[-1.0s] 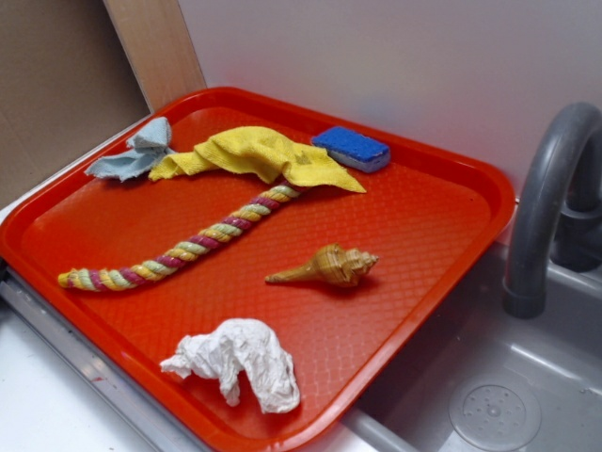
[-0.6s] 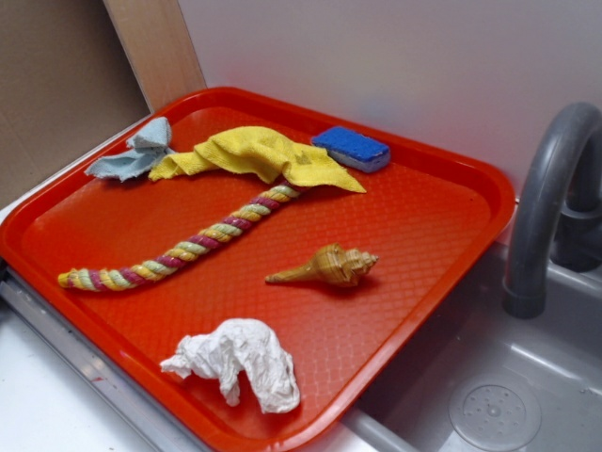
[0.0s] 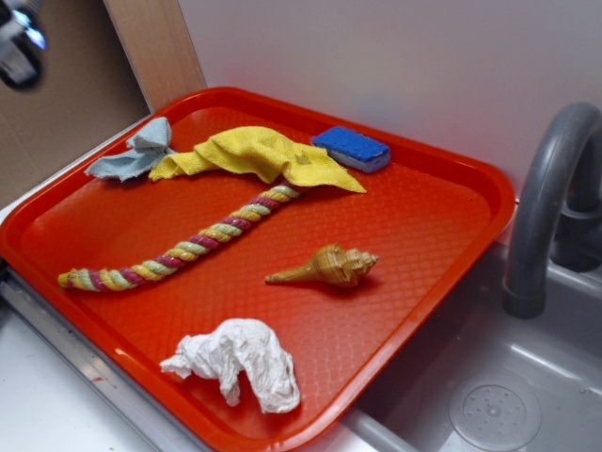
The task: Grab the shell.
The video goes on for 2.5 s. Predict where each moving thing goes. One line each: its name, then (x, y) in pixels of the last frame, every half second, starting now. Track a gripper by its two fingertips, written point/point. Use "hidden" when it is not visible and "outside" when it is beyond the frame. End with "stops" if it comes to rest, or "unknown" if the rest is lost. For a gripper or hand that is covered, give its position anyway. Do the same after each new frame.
tan spiral seashell: (329, 267) (329, 267) (329, 267) (329, 267) (333, 271) (286, 275)
robot's right gripper: (22, 44)/(19, 68) (191, 135)/(171, 179) (298, 199)/(291, 257) (322, 248)/(320, 313) (335, 267)/(334, 326) (314, 271)/(326, 323)

